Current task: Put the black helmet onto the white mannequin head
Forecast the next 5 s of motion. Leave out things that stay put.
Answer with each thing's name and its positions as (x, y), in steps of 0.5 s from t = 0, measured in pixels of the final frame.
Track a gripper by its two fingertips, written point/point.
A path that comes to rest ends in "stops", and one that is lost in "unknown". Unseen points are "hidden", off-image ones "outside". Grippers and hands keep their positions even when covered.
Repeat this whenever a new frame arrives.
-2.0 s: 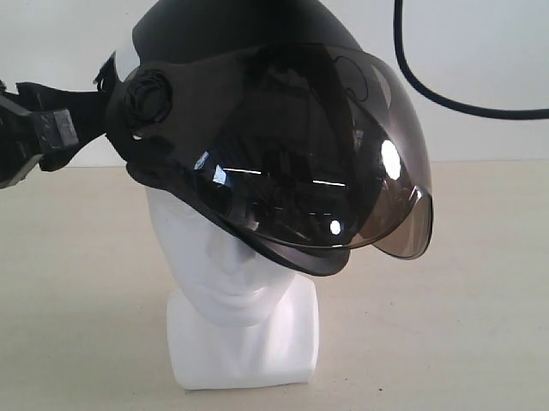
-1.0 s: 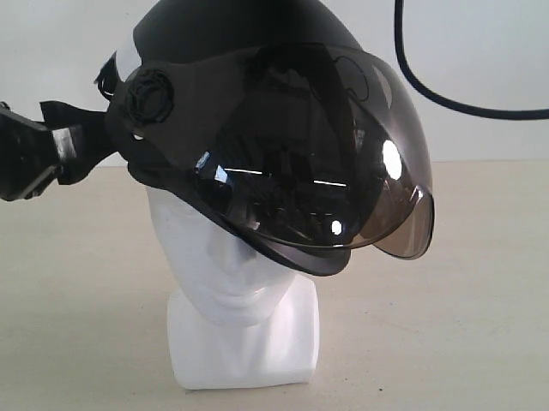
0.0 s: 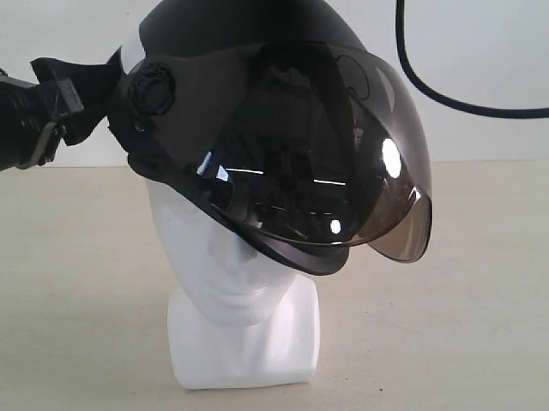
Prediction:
left gripper: (130, 71)/(126, 93) (129, 102)/(130, 124) (129, 135)/(129, 148) (64, 110)/(68, 128) (14, 78)/(22, 100) (65, 72)/(75, 92) (72, 58)/(78, 79) (58, 88)/(64, 106) (68, 101)/(73, 135) (77, 85)/(89, 130) (76, 66)/(103, 111)

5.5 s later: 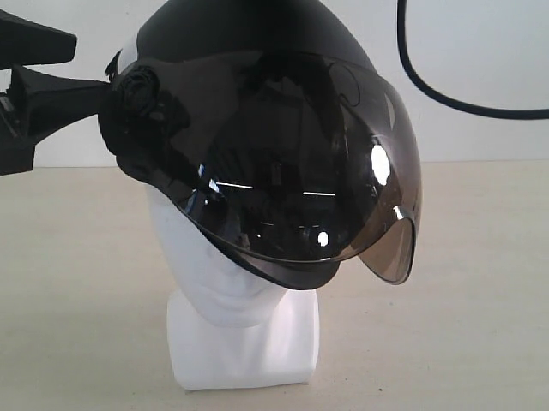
left gripper: (75, 47)/(116, 92) (91, 50)/(119, 91) (108, 54)/(122, 89) (122, 64)/(126, 95) (129, 104)/(132, 128) (135, 144)/(138, 162) (136, 170)/(139, 183) (122, 158)/(124, 171) (100, 140)/(103, 153) (67, 114)/(73, 128) (41, 94)/(49, 108)

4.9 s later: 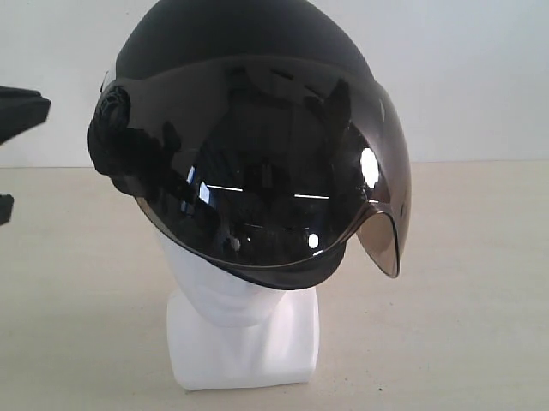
left gripper: (41, 94)/(49, 108) outside outside outside outside (192, 15)/(191, 39) (177, 36)/(177, 58) (147, 42)/(148, 64) (142, 45)/(144, 67) stops
right gripper: outside outside outside (383, 319)/(391, 305) (379, 300)/(388, 285) (377, 287)/(386, 272) (381, 289)/(388, 276) (379, 272)/(387, 258) (382, 263)/(389, 250) (387, 264)/(395, 250) (398, 277)/(407, 261)

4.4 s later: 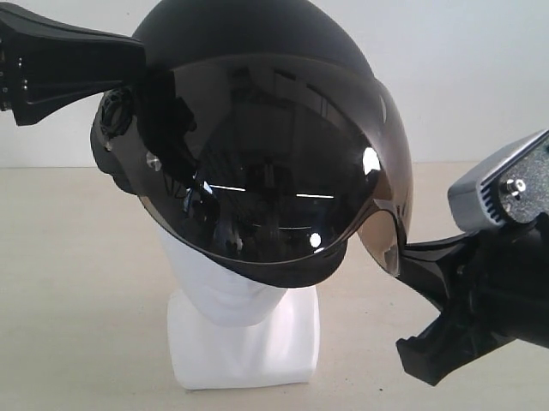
black helmet with tinted visor: (251, 135) (251, 135) (251, 135) (251, 135) (252, 135) (254, 133) (257, 131) (260, 128) (259, 127) (255, 129) (254, 130)
left gripper: (142, 46)/(144, 68) (142, 46)/(144, 68) (142, 46)/(144, 68) (142, 46)/(144, 68) (142, 47)/(144, 68) (138, 55)/(140, 76) (127, 74)/(129, 95) (114, 103)/(117, 122) (110, 139)/(114, 158) (112, 170)/(116, 190) (87, 165)/(89, 182)
right gripper: (385, 261)/(392, 248) (396, 274)/(405, 259) (401, 290)/(412, 273) (373, 300)/(383, 284) (347, 283)/(356, 268) (347, 276)/(357, 261) (347, 273)/(358, 259) (352, 262)/(362, 246) (357, 252)/(367, 236) (361, 258)/(370, 245) (374, 282)/(382, 269)

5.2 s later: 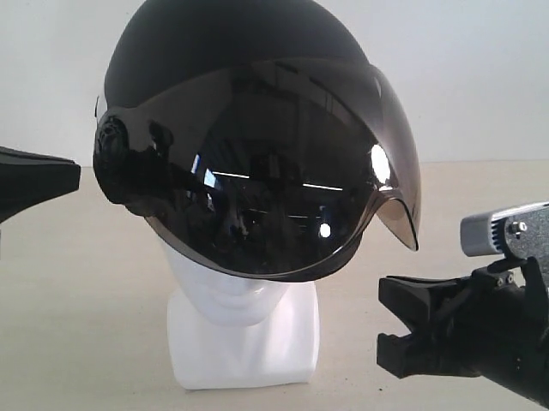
black helmet with tinted visor: (254, 130) (254, 130) (254, 130) (254, 130) (253, 131) (251, 132) (250, 136) (248, 148) stops
left gripper: (76, 164)/(79, 179) (79, 151)/(82, 169) (81, 138)/(84, 158) (86, 130)/(90, 152) (98, 141)/(102, 160) (93, 136)/(97, 154) (98, 138)/(101, 159) (102, 141)/(104, 161) (88, 120)/(91, 138) (68, 81)/(72, 99) (53, 45)/(59, 64)
right gripper: (379, 292)/(387, 278) (389, 222)/(393, 208) (399, 152)/(399, 138) (401, 94)/(398, 79) (375, 83)/(372, 67) (354, 68)/(350, 50) (341, 68)/(337, 47) (303, 100)/(295, 77) (303, 107)/(295, 83) (313, 102)/(307, 80) (319, 95)/(314, 76)

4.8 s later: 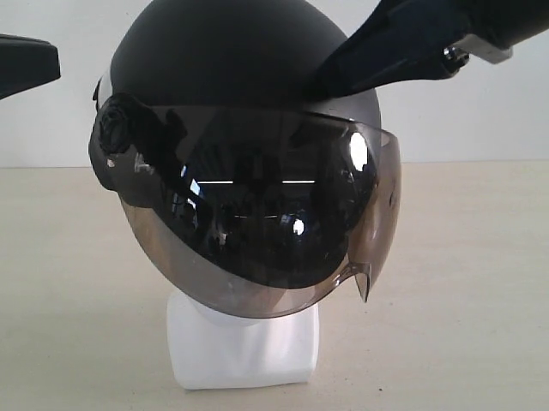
black helmet with tinted visor: (246, 148) (246, 148) (246, 148) (246, 148) (246, 148) (246, 148) (244, 148) (240, 145) (237, 143) (234, 140) (231, 139)
left gripper: (53, 45)/(59, 64) outside outside (167, 0)/(167, 0) (212, 0)/(211, 21) (211, 0)/(210, 21) (209, 0)/(209, 25) (202, 6)/(201, 32) (177, 28)/(178, 52) (151, 50)/(154, 72) (131, 65)/(135, 86)
right gripper: (319, 95)/(314, 76) outside (446, 182)/(446, 169) (386, 224)/(386, 209) (375, 210)/(375, 193) (354, 204)/(353, 186) (350, 189)/(348, 171) (349, 180)/(348, 163) (350, 171)/(348, 154) (351, 162)/(349, 145) (351, 154)/(348, 138)

